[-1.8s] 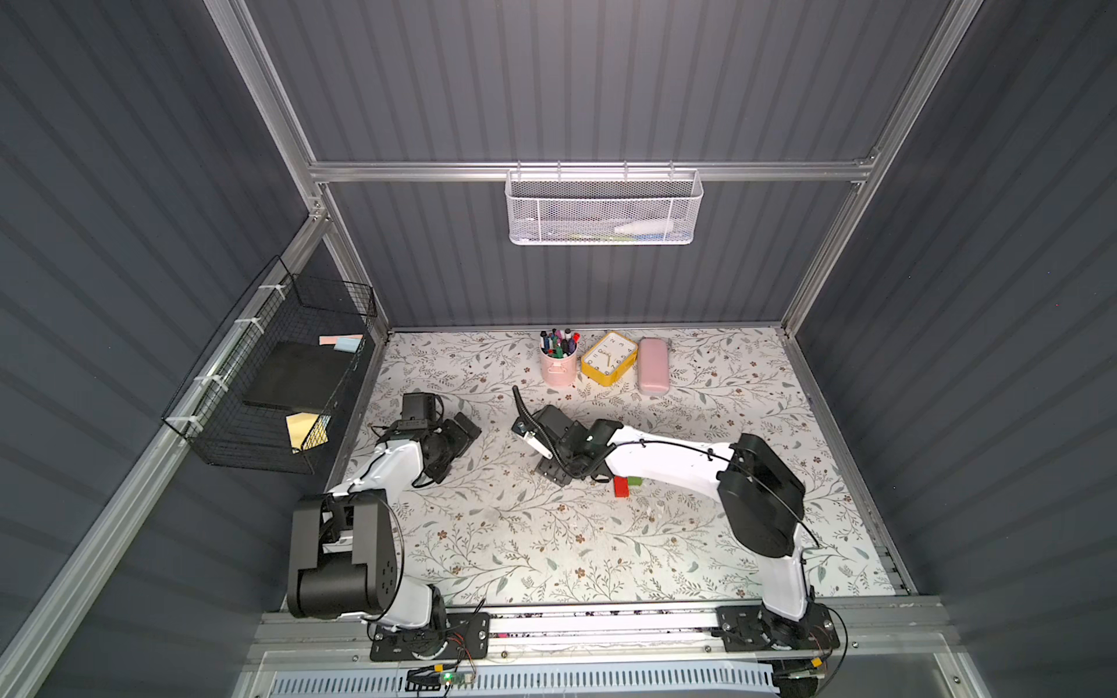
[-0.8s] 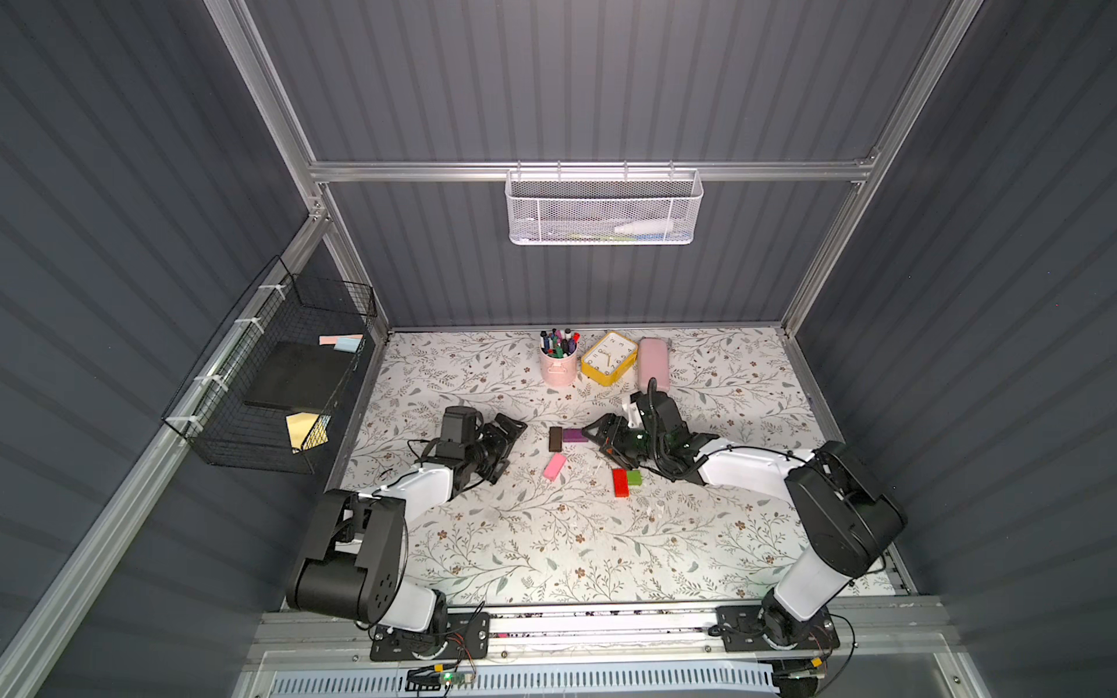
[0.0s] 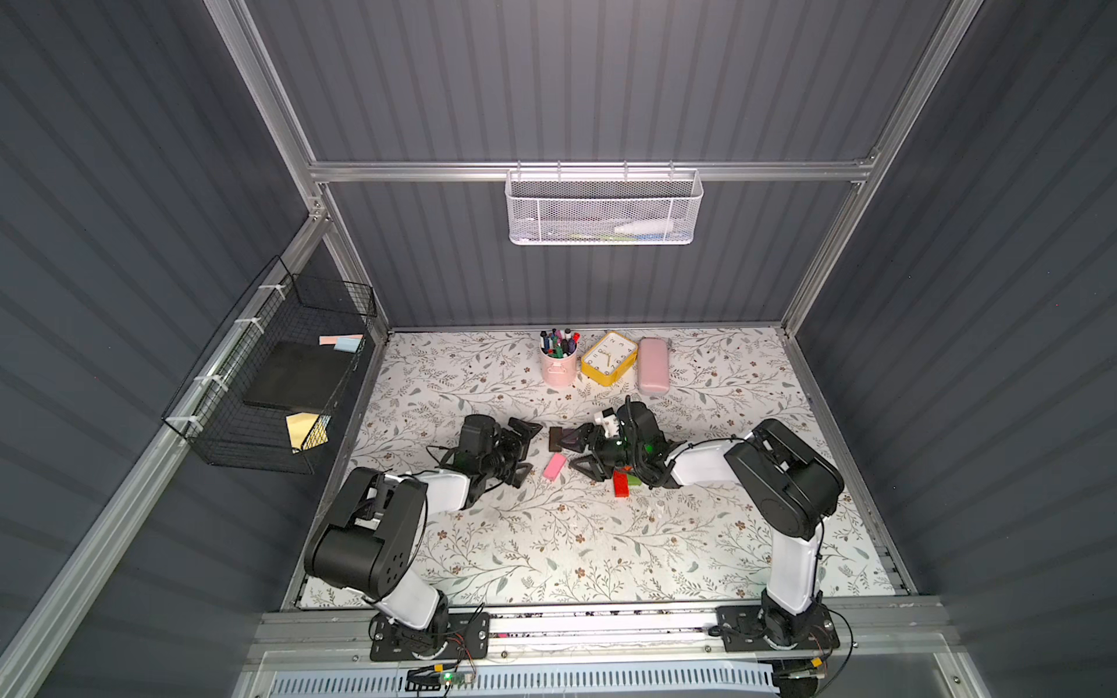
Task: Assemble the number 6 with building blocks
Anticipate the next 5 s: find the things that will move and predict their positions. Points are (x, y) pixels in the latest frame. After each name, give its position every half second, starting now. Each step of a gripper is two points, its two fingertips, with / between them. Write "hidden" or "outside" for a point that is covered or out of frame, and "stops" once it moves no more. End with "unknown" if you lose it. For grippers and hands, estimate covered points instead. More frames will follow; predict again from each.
robot's right gripper: (556, 444)/(569, 464) (554, 446)/(566, 466) (551, 444)/(563, 464) (548, 442)/(561, 462) (548, 443)/(560, 463) (548, 443)/(560, 462) (548, 442)/(560, 460) (547, 440)/(560, 458) (548, 439)/(560, 458) (551, 440)/(564, 458) (558, 420)/(574, 433)

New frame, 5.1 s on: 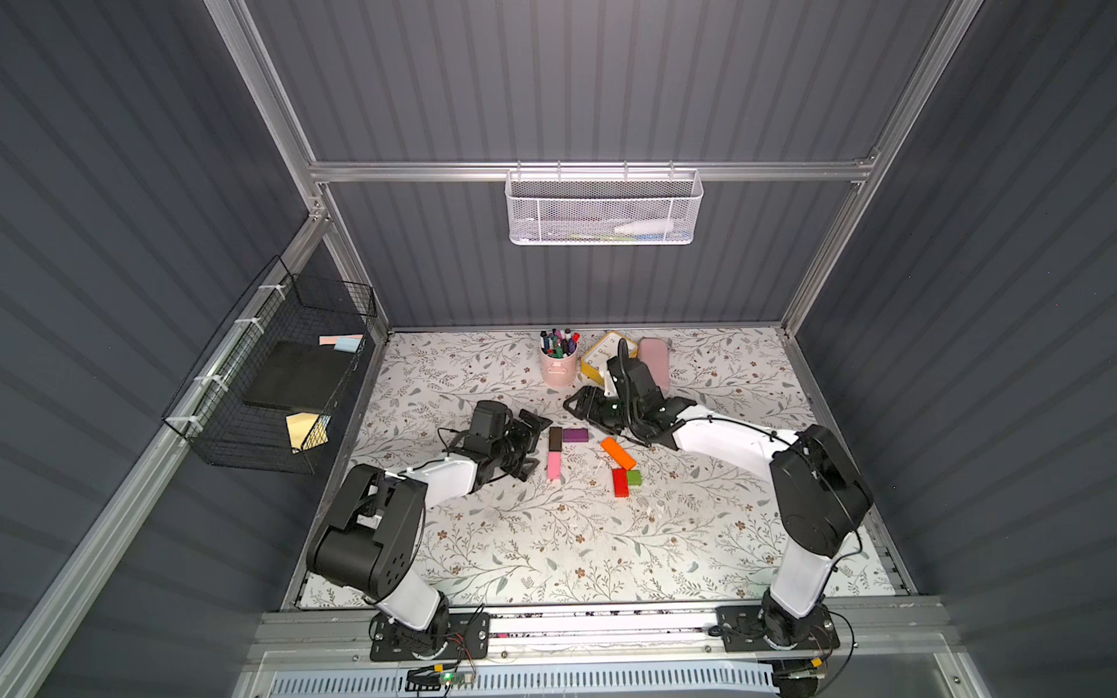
robot's right gripper: (564, 406)/(582, 416) (612, 431)/(634, 431) (610, 444)/(634, 441) (608, 452)/(634, 449) (611, 452)/(629, 450) (615, 435)/(628, 433) (610, 433)/(633, 427) (610, 453)/(629, 448) stops

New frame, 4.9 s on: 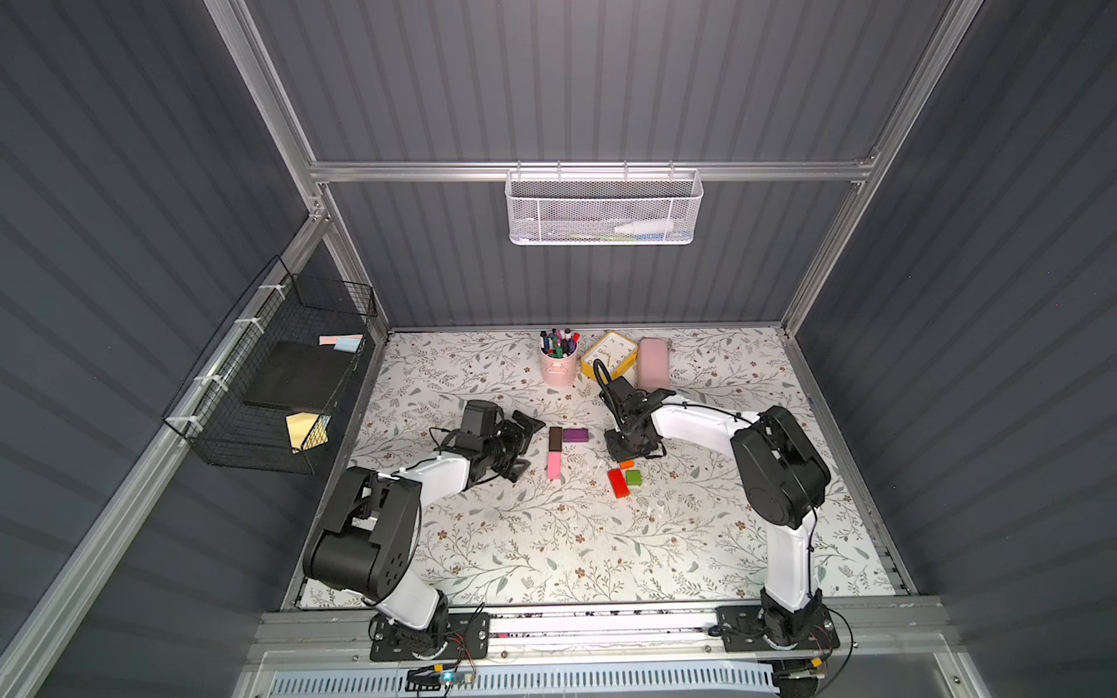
long orange block: (621, 450) (609, 429) (587, 467) (578, 487) (572, 500) stops
robot's left gripper: (530, 460)/(543, 424) (529, 460)/(543, 424) (514, 452)/(524, 414) (509, 452)/(518, 414) (498, 457)/(505, 418) stops
robot's right gripper: (615, 456)/(627, 453) (605, 440)/(616, 435) (587, 481)/(596, 471) (582, 501)/(591, 490) (572, 509)/(581, 498) (567, 510)/(576, 499) (563, 507)/(575, 493) (562, 502)/(578, 484) (571, 510)/(590, 491) (574, 518)/(592, 499) (581, 511)/(599, 493)

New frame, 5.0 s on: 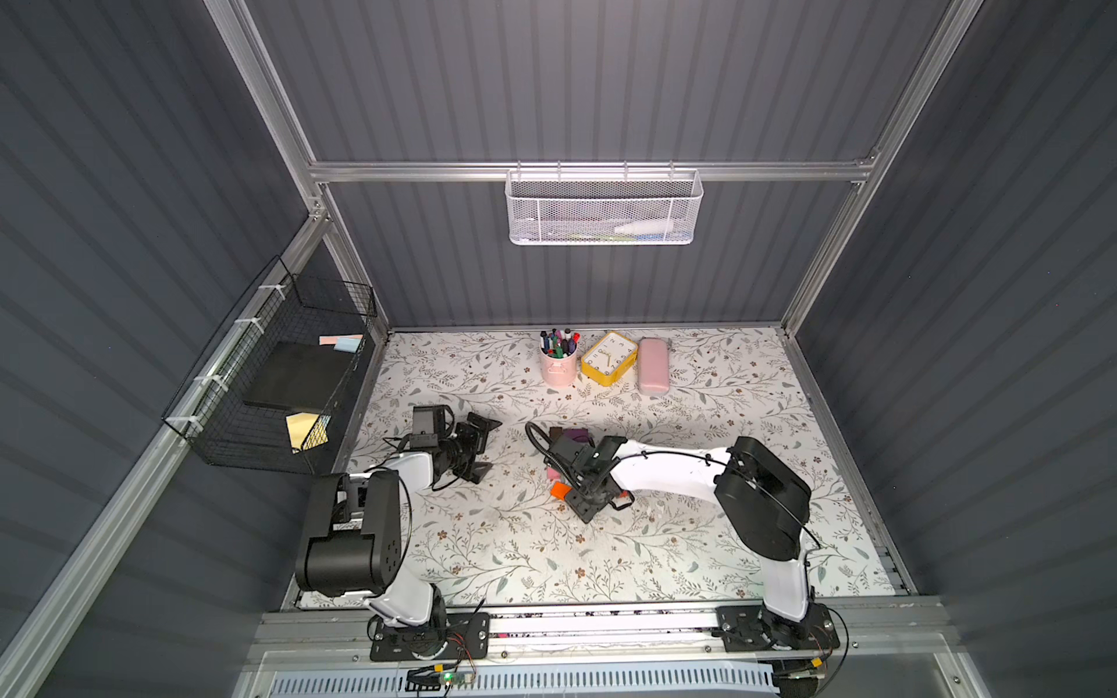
robot's left gripper: (492, 462)/(500, 423) (492, 462)/(500, 423) (492, 462)/(500, 423) (513, 465)/(524, 427) (523, 463)/(533, 425) (531, 472)/(541, 434) (538, 474)/(548, 435) (542, 475)/(552, 437) stops
robot's right gripper: (581, 511)/(599, 493) (587, 501)/(605, 484) (587, 494)/(606, 478) (574, 476)/(595, 462) (581, 473)/(603, 469) (573, 474)/(593, 474) (576, 484)/(597, 484) stops

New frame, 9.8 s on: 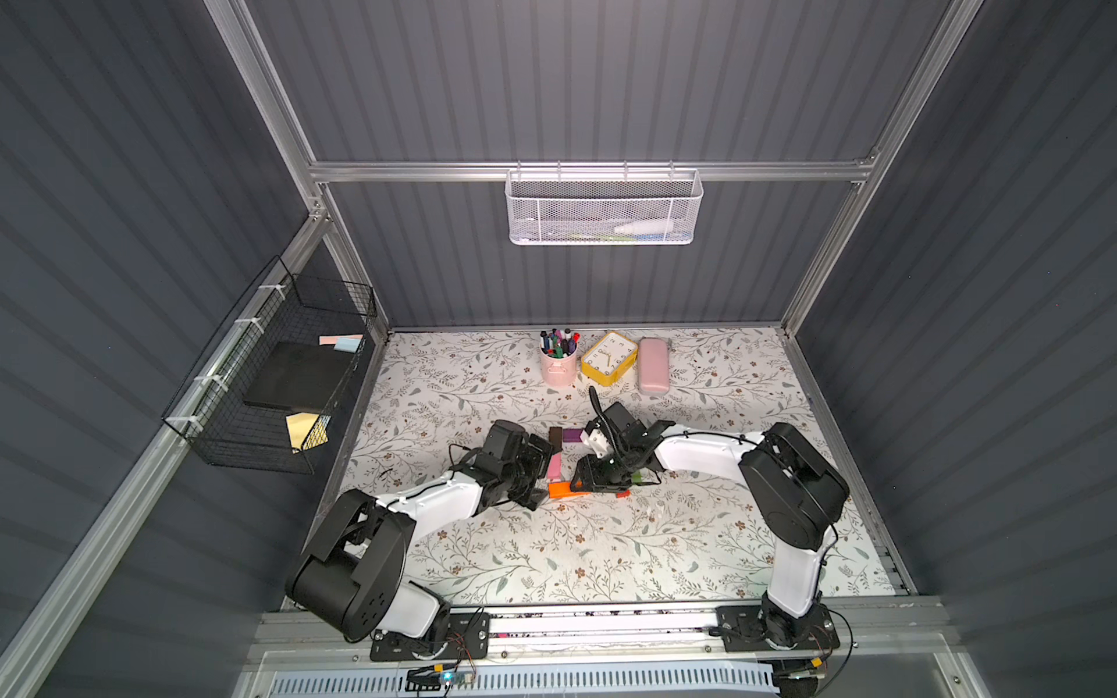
robot's left gripper: (549, 490)/(561, 450) (549, 482)/(562, 442) (542, 483)/(557, 443) (543, 484)/(558, 445) (546, 481)/(561, 442) (547, 479)/(562, 440) (548, 478)/(562, 439) (547, 477)/(561, 439) (547, 477)/(561, 439) (536, 479)/(551, 440) (527, 477)/(542, 439)
robot's right gripper: (571, 490)/(590, 491) (569, 489)/(588, 489) (569, 489)/(588, 489) (569, 489)/(588, 489) (569, 489)/(588, 489) (569, 489)/(588, 489) (569, 489)/(588, 489) (569, 488)/(588, 488) (570, 485)/(590, 485) (590, 461)/(609, 461) (622, 466)/(642, 467)

